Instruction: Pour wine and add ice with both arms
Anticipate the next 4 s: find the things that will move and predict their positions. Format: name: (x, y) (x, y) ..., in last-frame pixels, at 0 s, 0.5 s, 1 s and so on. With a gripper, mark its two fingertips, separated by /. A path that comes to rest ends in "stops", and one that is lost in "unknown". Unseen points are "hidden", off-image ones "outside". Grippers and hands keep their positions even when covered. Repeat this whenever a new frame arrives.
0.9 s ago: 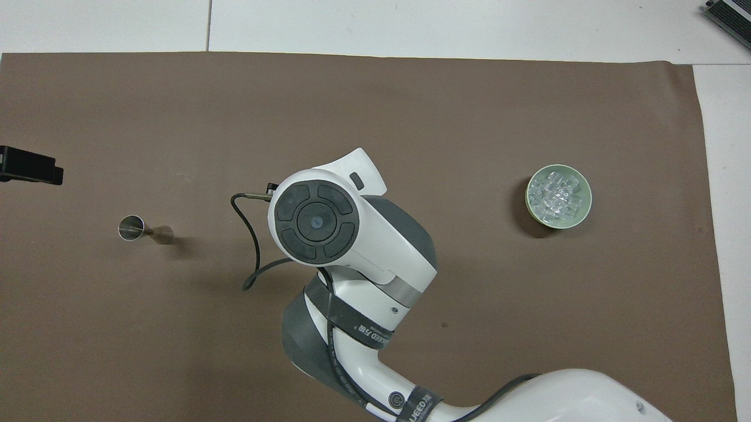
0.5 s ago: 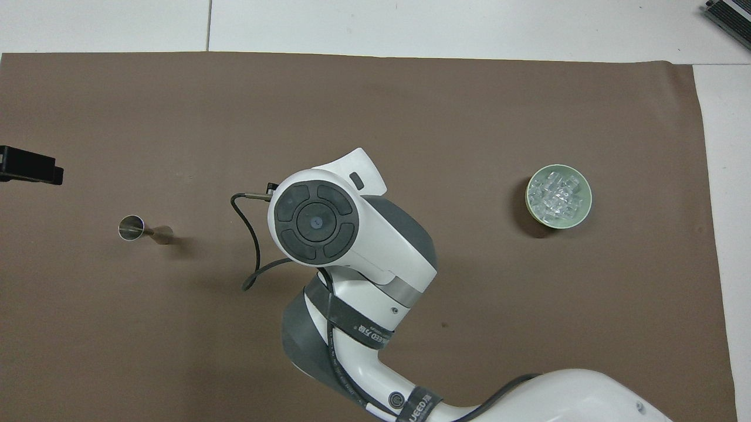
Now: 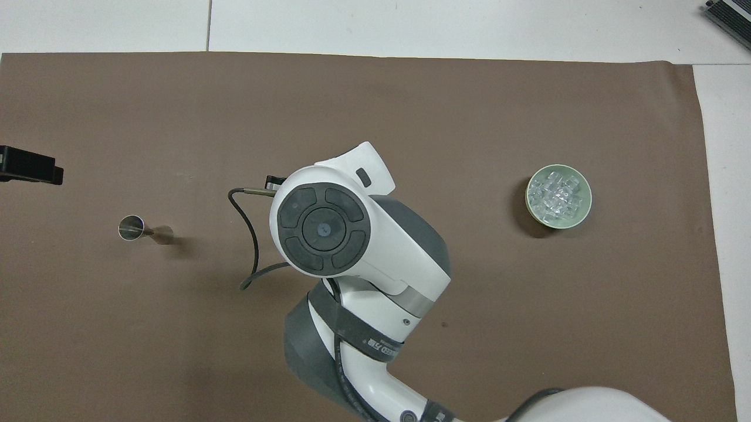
robot's left gripper: (55, 175)/outside (60, 175)/outside (65, 175)/outside (65, 175)/outside (71, 175)/(1, 173) (73, 174)/(3, 173) (71, 174)/(1, 174) stops
robot's right gripper: (328, 192)/(304, 187) (380, 178)/(351, 168) (466, 161)/(429, 152) (570, 181)/(498, 171) (642, 178)/(568, 172) (679, 177)/(606, 175) (685, 180)/(615, 177) (688, 193)/(623, 185) (682, 201)/(618, 193)

